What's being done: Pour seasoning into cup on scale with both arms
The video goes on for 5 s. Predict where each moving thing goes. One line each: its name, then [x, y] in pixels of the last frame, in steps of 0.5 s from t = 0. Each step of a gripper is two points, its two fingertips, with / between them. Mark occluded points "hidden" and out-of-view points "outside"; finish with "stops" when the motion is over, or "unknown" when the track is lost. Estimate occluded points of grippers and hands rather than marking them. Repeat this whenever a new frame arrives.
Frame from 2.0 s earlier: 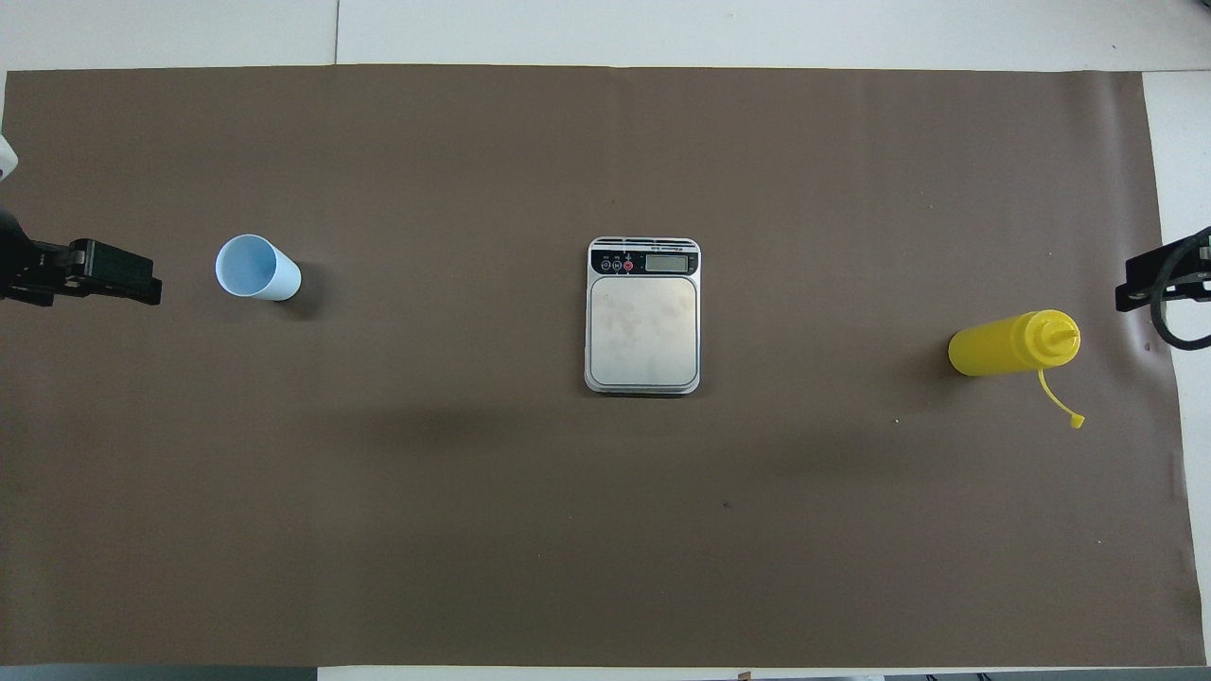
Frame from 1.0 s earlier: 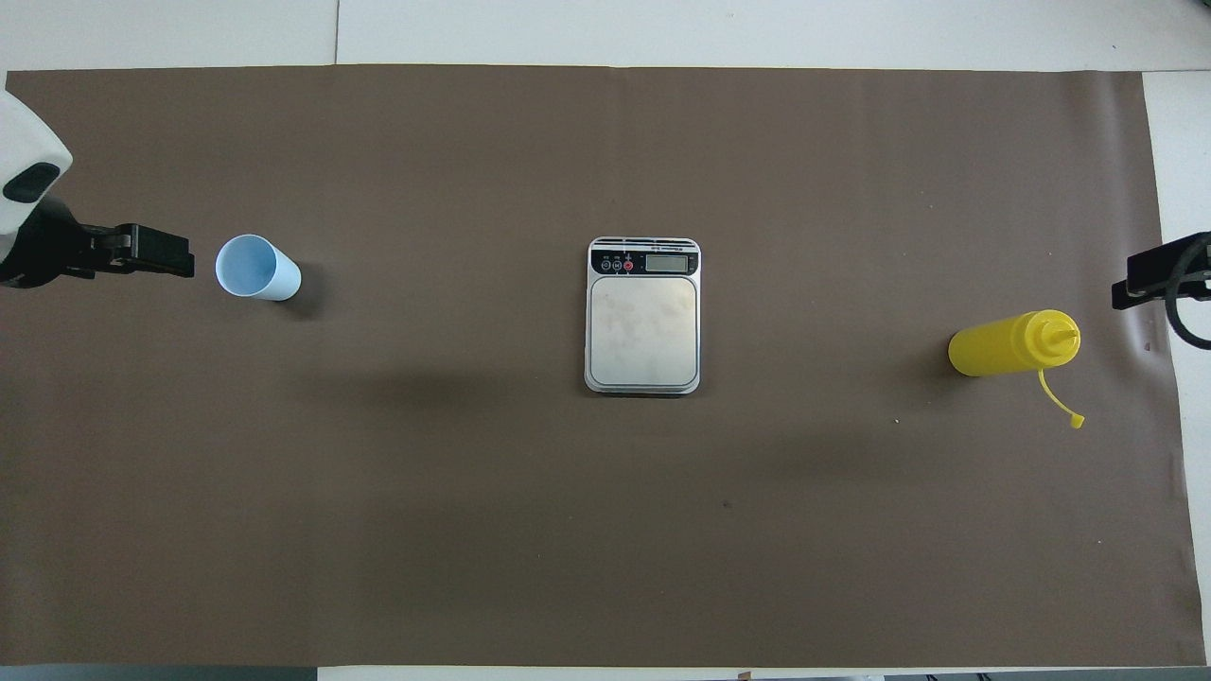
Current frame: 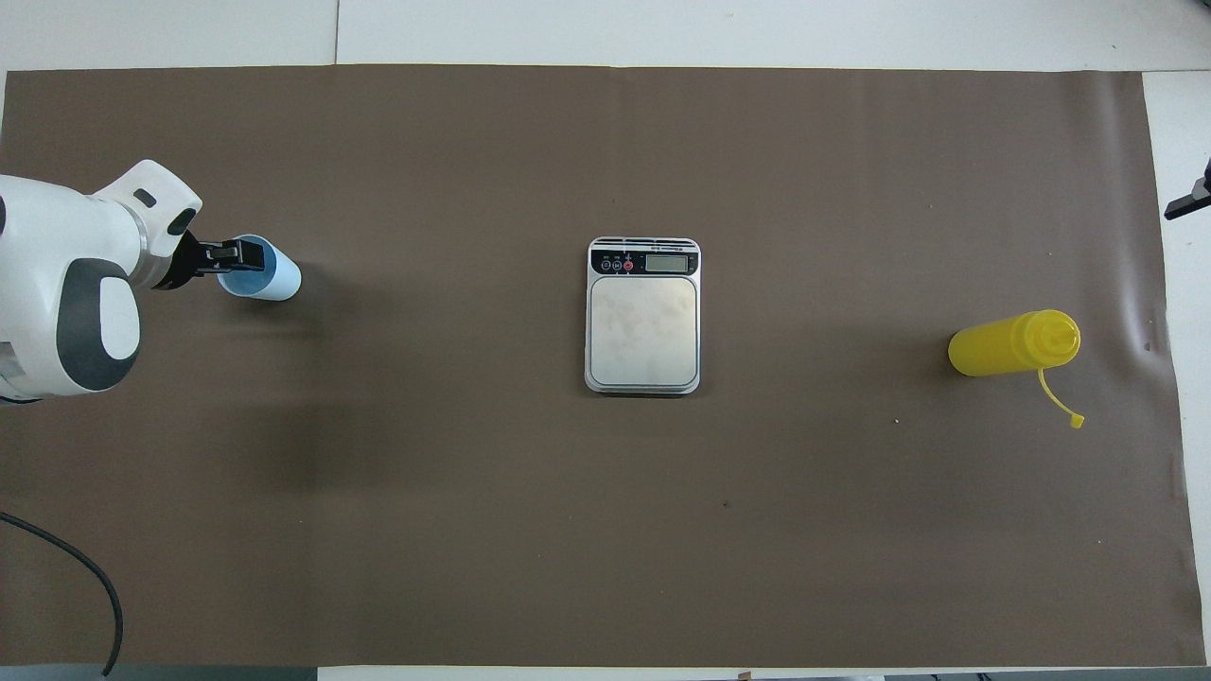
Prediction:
light blue cup: [257, 269] [261, 265] [362, 258] [523, 272] [612, 300] [638, 306] stops
yellow squeeze bottle: [1014, 344] [1014, 344] [1014, 344] [1014, 344] [1014, 344] [1014, 344] [1013, 343] [1008, 335] [990, 305] [915, 273] [822, 279]
robot's left gripper: [250, 256]/[192, 262] [235, 264]/[232, 264] [331, 260]/[328, 260] [505, 278]/[502, 279] [590, 307]/[587, 308] [610, 308]/[607, 308] [622, 305]/[603, 310] [589, 276]/[515, 300] [407, 266]/[326, 281] [264, 277]/[174, 285] [180, 285]/[79, 289]
robot's right gripper: outside/[1176, 211] [1209, 332]/[1186, 255] [1104, 363]/[1093, 292] [1060, 385]/[1056, 314] [1036, 388]/[1034, 319] [1004, 370]/[1004, 302] [995, 373]/[996, 308] [985, 363]/[987, 317] [976, 338]/[977, 291] [918, 304]/[915, 255] [839, 311]/[835, 263]

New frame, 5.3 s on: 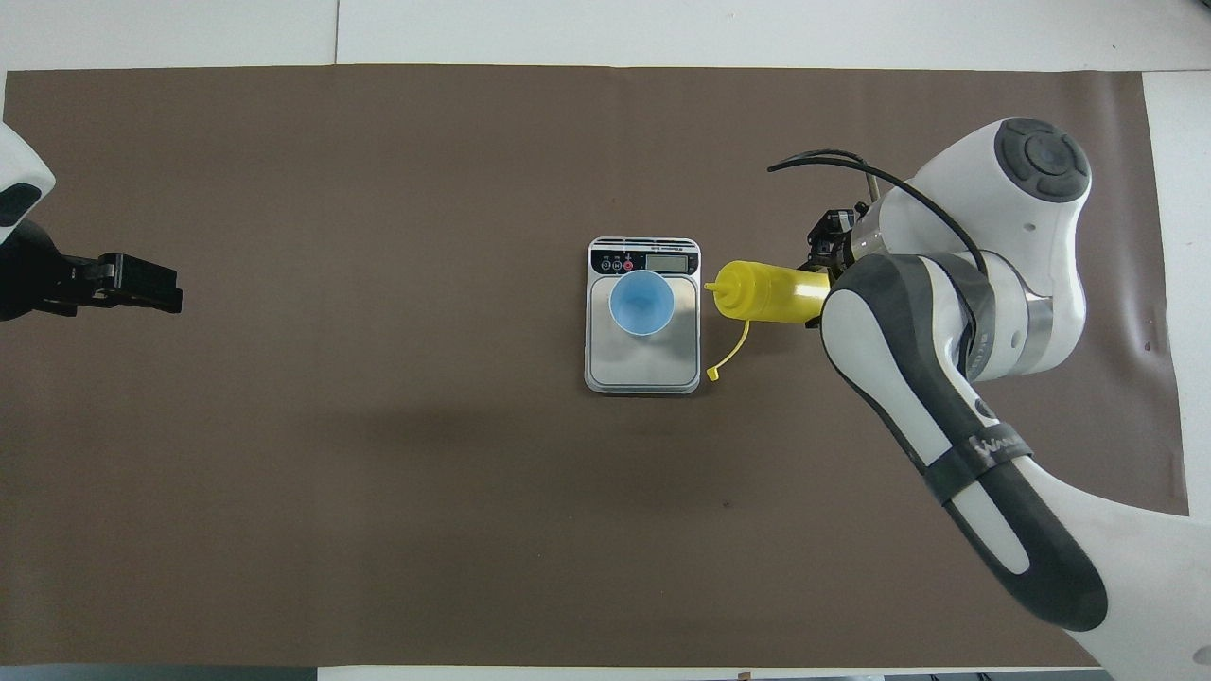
yellow squeeze bottle: [774, 293] [759, 298] [735, 285] [720, 288] [711, 284] hidden hidden hidden [951, 217] [1057, 268] [1019, 316]
robot's left gripper: [164, 297]/[64, 301] [160, 299]/[61, 304] [146, 302]/[43, 307] [140, 311]/[36, 315] [140, 312]/[36, 315] [136, 309]/[31, 313] [127, 301]/[22, 305] stops
robot's right gripper: [813, 318]/[805, 270] [812, 316]/[801, 269] [802, 295]/[789, 248] [813, 298]/[796, 252] [817, 290]/[801, 243] [818, 286]/[807, 237] [817, 286]/[809, 236] [828, 282]/[826, 231] [991, 251]/[988, 196] [1037, 309]/[1041, 254] [987, 350]/[994, 303]

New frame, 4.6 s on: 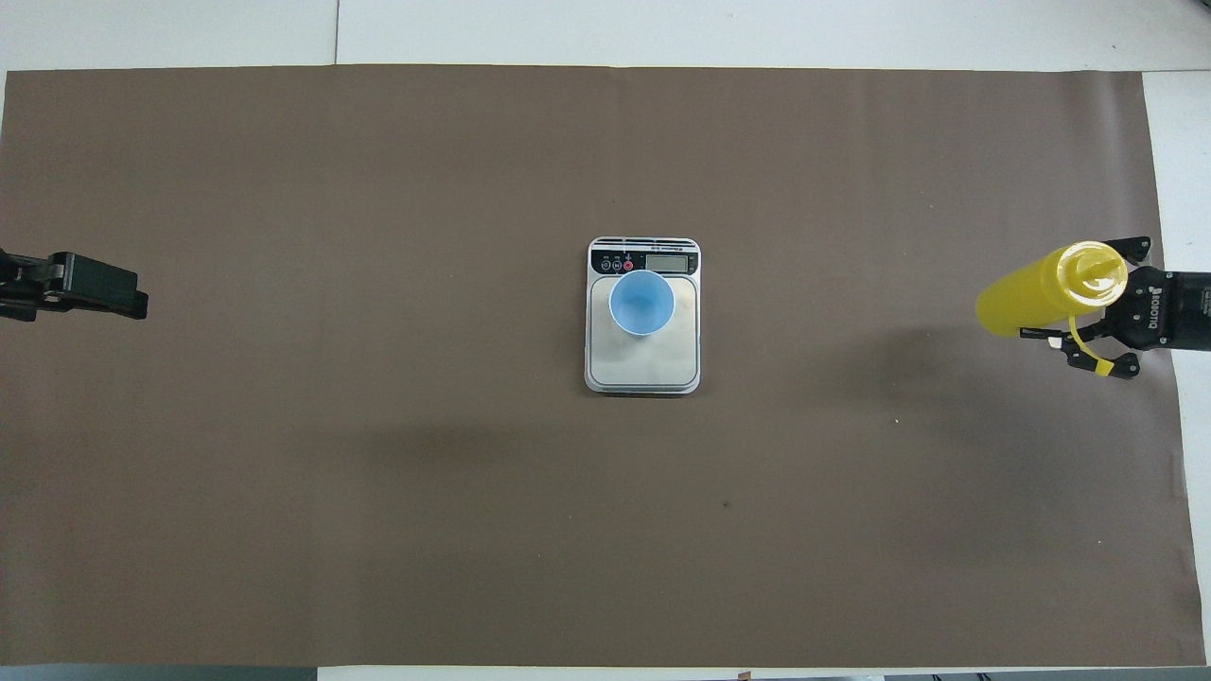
yellow squeeze bottle: [1050, 289] [1011, 322] [989, 333] stops
robot's right gripper: [1023, 324]/[1029, 271] [979, 351]/[986, 305] [961, 359]/[967, 314] [964, 364]/[973, 300] [1047, 376]/[1051, 304] [1186, 381]/[1174, 299] [1201, 330]/[1151, 259] [1188, 293]/[1091, 270] outside/[1108, 305] [1203, 329]/[1095, 317] [1188, 321]/[1082, 314]

